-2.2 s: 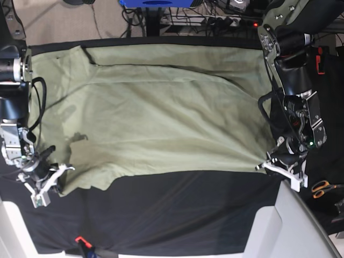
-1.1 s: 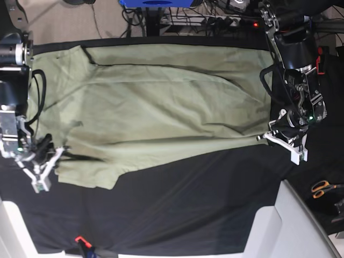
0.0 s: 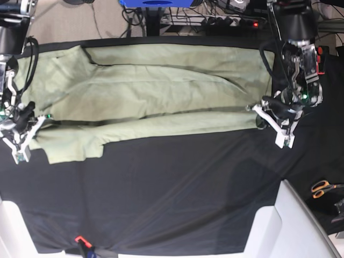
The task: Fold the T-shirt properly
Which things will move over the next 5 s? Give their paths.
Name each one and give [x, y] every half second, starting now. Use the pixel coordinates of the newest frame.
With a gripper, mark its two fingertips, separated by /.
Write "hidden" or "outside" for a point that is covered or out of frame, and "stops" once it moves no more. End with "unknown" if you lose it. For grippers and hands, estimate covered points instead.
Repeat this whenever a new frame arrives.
robot's left gripper: [259, 126]/[258, 126] [261, 121]/[260, 121] [266, 117]/[265, 117] [264, 107]/[263, 107] [256, 103]/[255, 102] [257, 100]/[257, 100] [254, 102]/[253, 102] stops
robot's right gripper: [35, 138]/[35, 138] [38, 123]/[38, 123] [34, 118]/[34, 119] [43, 103]/[43, 103] [39, 97]/[39, 97] [42, 91]/[42, 91] [46, 87]/[46, 87] [22, 114]/[12, 115] [52, 108]/[51, 108] [38, 98]/[38, 98] [24, 112]/[24, 112]

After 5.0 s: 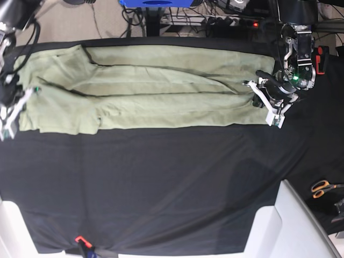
robot's left gripper: [254, 102]/[253, 102] [254, 102]/[253, 102] [254, 102]/[253, 102] [254, 102]/[253, 101] [289, 109]/[258, 104] [282, 86]/[263, 90] [267, 94]/[247, 98] [255, 98]/[255, 99] [298, 101]/[297, 102] [257, 90]/[256, 89] [213, 106]/[211, 105]
robot's right gripper: [24, 112]/[24, 112] [38, 121]/[37, 121] [25, 126]/[24, 126] [10, 138]/[9, 138] [14, 129]/[13, 129] [17, 115]/[16, 115] [18, 111]/[17, 111] stops

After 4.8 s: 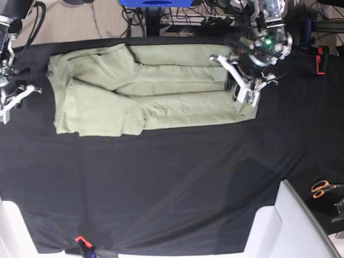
light green T-shirt: [149, 88] [145, 88] [142, 88] stops
robot's left gripper: [227, 91]/[225, 91] [195, 109]/[193, 109] [184, 107]/[182, 106] [181, 110]/[160, 101] [148, 126]/[118, 103] [192, 95]/[192, 95] [210, 71]/[210, 71] [228, 74]/[228, 74] [240, 63]/[240, 63] [290, 73]/[290, 73] [285, 60]/[285, 60]
robot's right gripper: [19, 109]/[18, 109] [19, 110]/[18, 110] [18, 110]/[18, 110] [18, 110]/[17, 110] [18, 110]/[17, 110] [21, 120]/[20, 120] [20, 118]/[20, 118] [21, 118]/[20, 118] [22, 117]/[21, 117] [49, 110]/[29, 109] [40, 93]/[27, 85]

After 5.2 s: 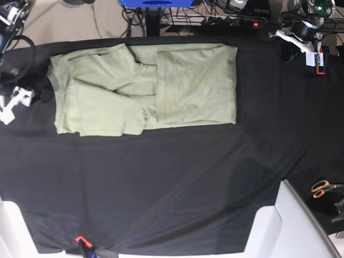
light green T-shirt: [142, 88] [142, 88] [142, 88] [143, 88] [130, 88] [125, 90] [139, 89] [148, 89] [150, 89] [151, 89] [152, 89]
robot's right gripper: [53, 97]/[40, 89] [88, 93]/[73, 90] [84, 92]/[67, 89] [93, 106]/[79, 101] [76, 99]/[75, 99] [64, 118]/[62, 117] [115, 99]/[113, 98] [131, 102]/[128, 101] [146, 101]/[144, 101] [157, 96]/[155, 96] [162, 97]/[160, 97]

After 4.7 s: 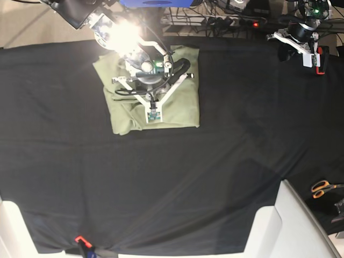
robot's left gripper: [282, 60]/[282, 60] [281, 58]/[281, 58] [279, 56]/[279, 57] [280, 62]/[280, 62] [280, 61]/[280, 61] [280, 61]/[280, 61] [283, 62]/[283, 62] [283, 63]/[283, 63] [272, 64]/[272, 64] [236, 80]/[236, 80] [258, 71]/[258, 71]
robot's right gripper: [158, 94]/[155, 94] [166, 97]/[163, 97] [165, 100]/[163, 100] [167, 98]/[164, 98] [168, 99]/[165, 99] [188, 96]/[169, 99] [206, 91]/[187, 96] [223, 85]/[207, 95] [145, 100]/[144, 100] [110, 84]/[110, 84] [114, 80]/[113, 80]

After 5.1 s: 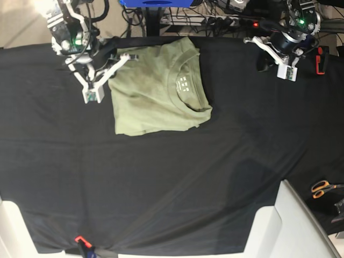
robot's left gripper: [260, 70]/[260, 70] [260, 79]/[260, 79] [259, 70]/[259, 70] [265, 72]/[265, 72] [239, 64]/[239, 64] [216, 59]/[216, 59] [216, 62]/[204, 58] [220, 60]/[200, 55] [214, 75]/[192, 71] [195, 82]/[175, 79] [190, 85]/[175, 83]
robot's right gripper: [113, 78]/[113, 78] [120, 70]/[119, 70] [174, 62]/[174, 62] [179, 62]/[179, 62] [180, 73]/[180, 73] [121, 96]/[121, 96] [115, 87]/[115, 87] [119, 79]/[118, 79] [116, 74]/[116, 74] [115, 78]/[115, 78] [115, 80]/[115, 80]

